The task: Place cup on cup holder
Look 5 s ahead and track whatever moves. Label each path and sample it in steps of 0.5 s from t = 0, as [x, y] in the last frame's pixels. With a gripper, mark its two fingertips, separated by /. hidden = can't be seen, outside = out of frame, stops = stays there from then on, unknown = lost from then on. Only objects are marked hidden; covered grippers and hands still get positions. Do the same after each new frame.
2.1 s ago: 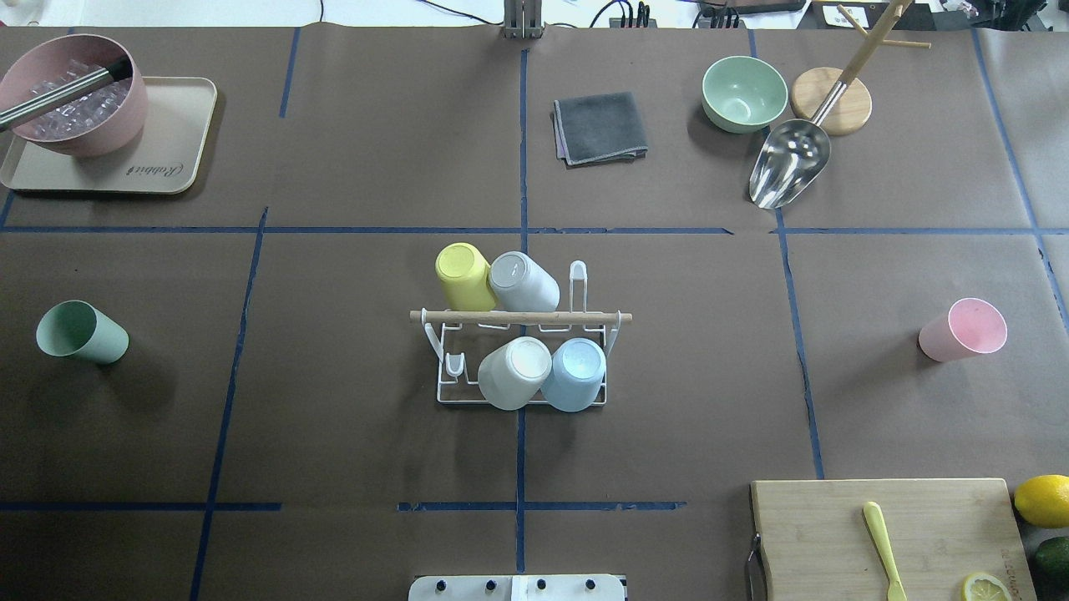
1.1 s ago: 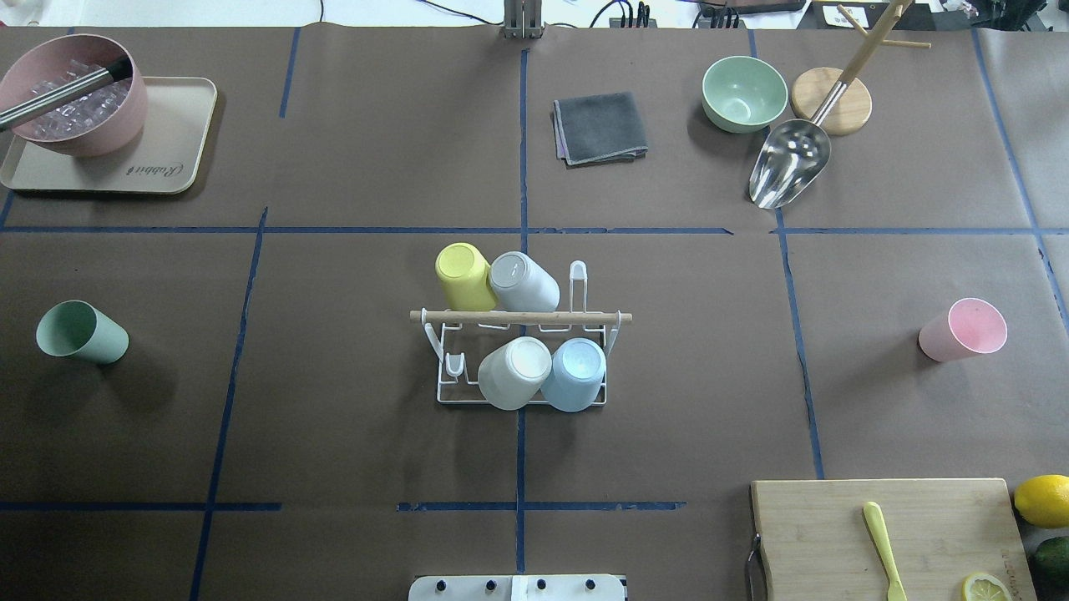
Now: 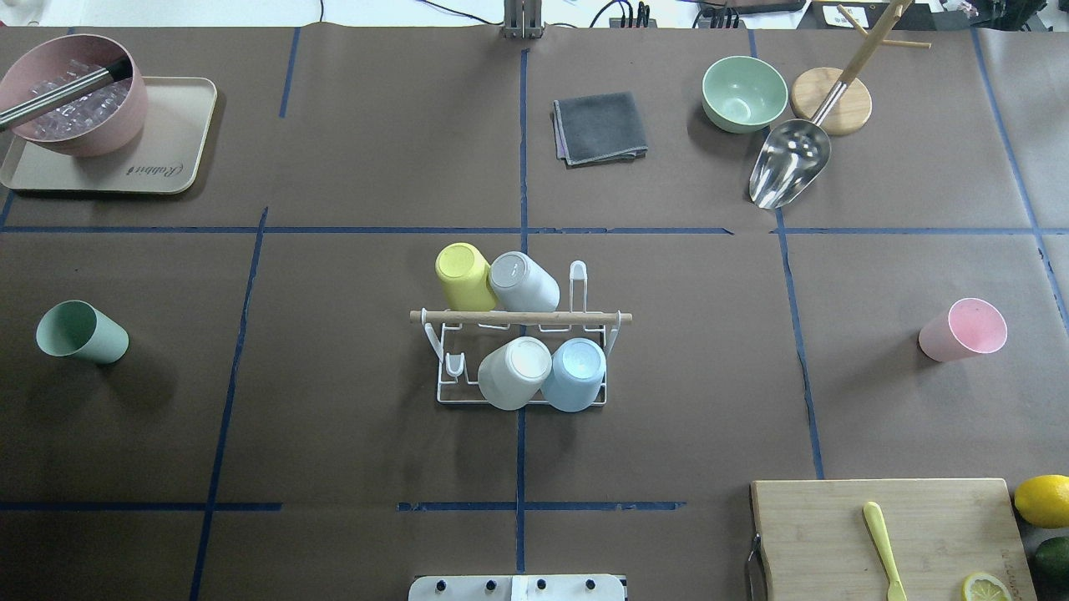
robot's left gripper: outside outside outside outside outside/[45, 255] [45, 234]/[113, 260] [65, 241]/[127, 265] [77, 263]/[137, 281] [83, 272]/[143, 288] [92, 283]/[151, 299] [90, 305]/[142, 324]
robot's right gripper: outside outside outside outside [994, 234]/[1055, 210] [927, 284]/[976, 249] [923, 316]/[958, 268] [925, 326]/[944, 272] [924, 329]/[939, 275] [934, 338]/[951, 284] [938, 341]/[956, 289]

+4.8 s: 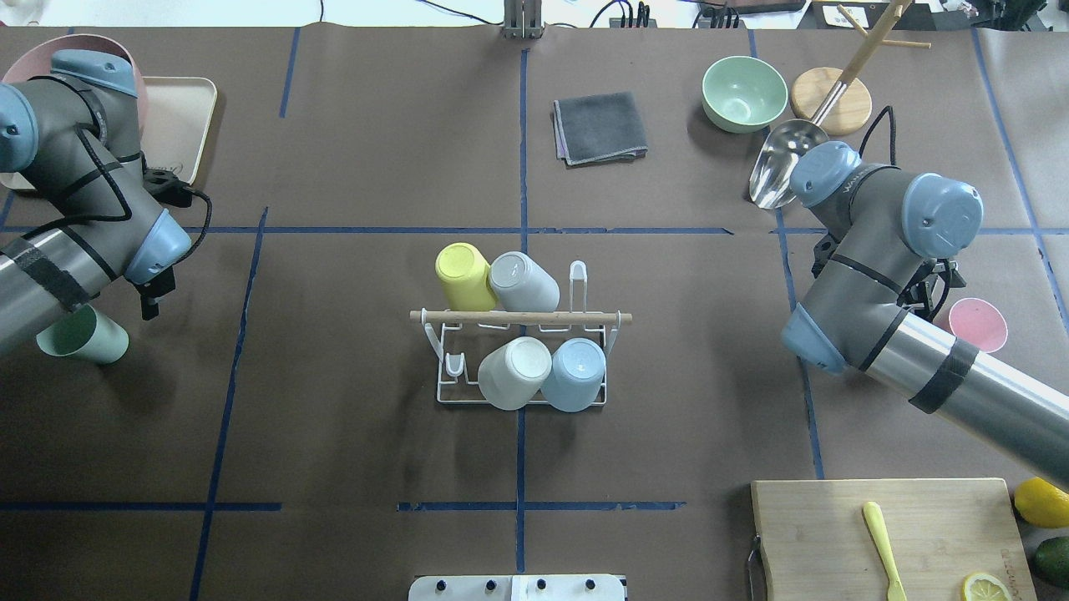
mint green cup: [82, 332] [82, 332] [80, 334] [77, 336] [75, 337] [74, 339] [67, 340] [58, 310] [96, 263] [139, 214] [184, 166]
pink cup: [964, 329] [968, 327] [971, 328] [974, 328] [977, 329] [977, 329] [977, 329] [980, 327] [921, 294] [854, 257] [786, 221]
robot's left gripper: [92, 299]/[147, 318] [83, 312]/[134, 331] [67, 321]/[120, 339] [50, 331]/[108, 347] [47, 333]/[103, 349] [44, 338]/[100, 353] [47, 342]/[94, 355] [41, 314]/[84, 328] [57, 263]/[95, 282] [107, 211]/[142, 235] [181, 150]/[209, 182]
robot's right gripper: [938, 341]/[956, 288] [938, 342]/[958, 291] [948, 347]/[969, 297] [956, 354]/[979, 305] [961, 357]/[984, 308] [963, 359]/[987, 310] [964, 362]/[987, 313] [964, 361]/[985, 318] [952, 353]/[968, 316] [882, 313]/[896, 275] [769, 241]/[788, 208]

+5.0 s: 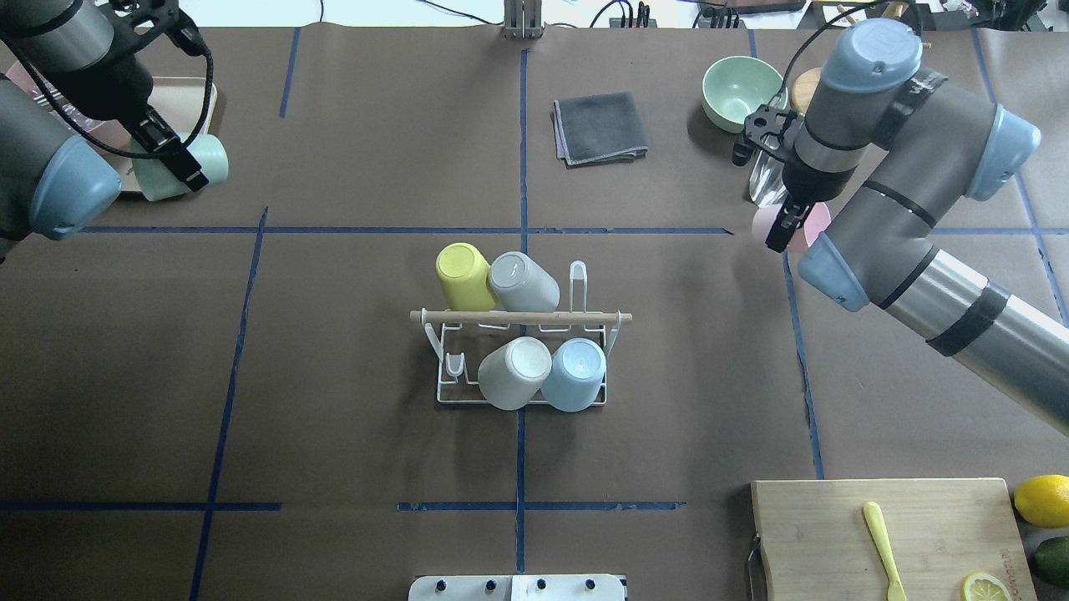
mint green cup: [180, 167] [252, 149] [323, 133] [353, 200] [366, 264] [383, 319] [415, 314] [432, 315] [436, 323] [441, 331] [442, 334]
pink cup: [792, 222] [688, 196] [584, 171] [565, 204] [567, 218] [568, 232] [563, 238] [558, 249] [561, 250] stops
robot's left gripper: [176, 154]/[204, 185] [256, 115]/[278, 154] [329, 122]/[344, 173] [361, 208]/[377, 272] [367, 245]/[388, 314] [391, 287]/[415, 351] [418, 287]/[446, 337] [438, 292]/[467, 341] [443, 305]/[472, 353] stops
robot's right gripper: [773, 246]/[792, 213] [696, 171]/[717, 139] [564, 198]/[587, 157] [547, 247]/[569, 201] [549, 235]/[574, 191] [540, 255]/[567, 213] [534, 258]/[561, 217] [532, 273]/[559, 232] [538, 276]/[563, 236] [538, 271]/[564, 231] [541, 268]/[568, 229]

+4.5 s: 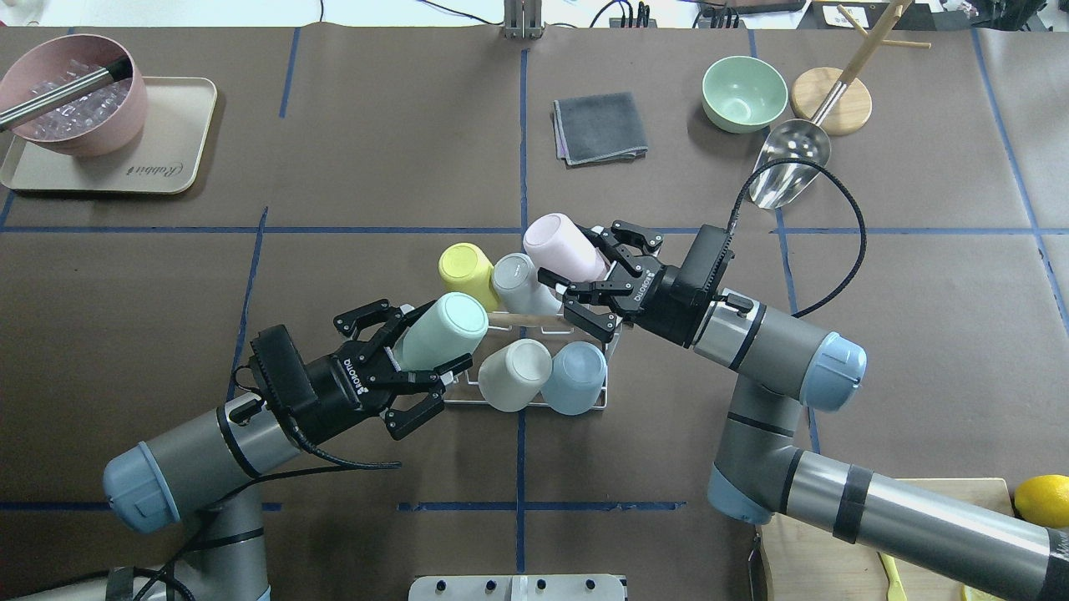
mint green cup: [441, 332] [442, 334] [442, 336] [443, 339] [444, 349] [447, 354] [450, 358] stops
pink cup: [565, 250] [567, 253] [569, 255] [573, 261] [583, 284] stops
robot's left gripper: [443, 308]/[471, 356] [445, 309]/[474, 356] [445, 310]/[473, 357] [445, 315]/[473, 361] [444, 321]/[473, 369] [434, 316]/[470, 378] [432, 302]/[469, 367] [407, 234]/[451, 301] [398, 179]/[446, 242] [347, 135]/[394, 189] [219, 132]/[276, 166]
robot's right gripper: [538, 271]/[564, 230] [541, 269]/[568, 229] [543, 271]/[570, 232] [543, 278]/[577, 227] [542, 277]/[578, 224] [522, 263]/[561, 211] [552, 224]/[592, 183] [671, 181]/[716, 156] [875, 183]/[925, 182] [1037, 246]/outside outside

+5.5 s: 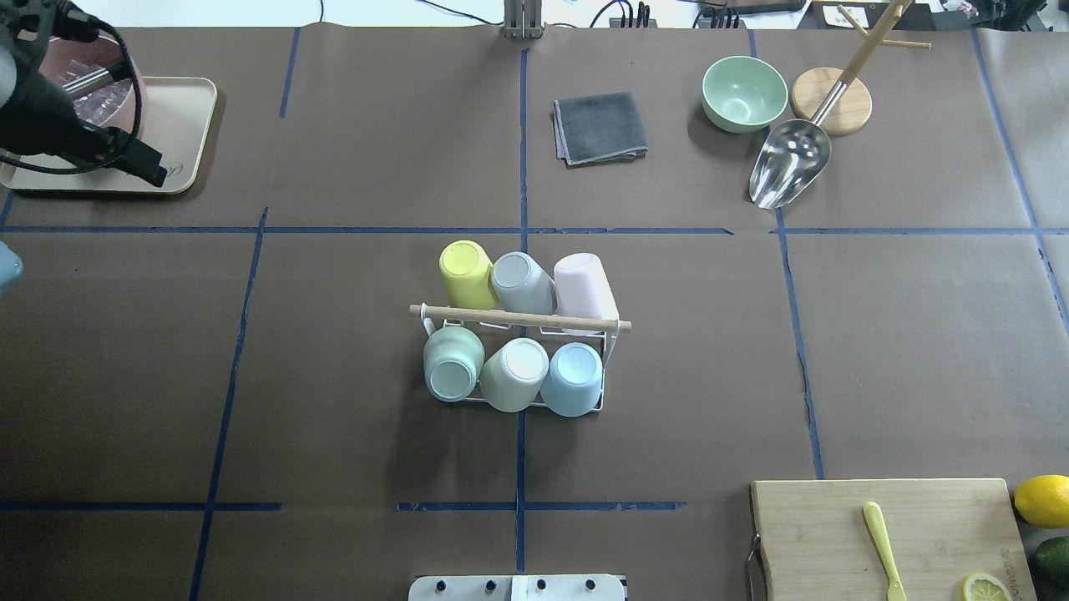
robot's left gripper: [89, 163]/[159, 181] outside/[47, 225] outside outside outside outside outside stops

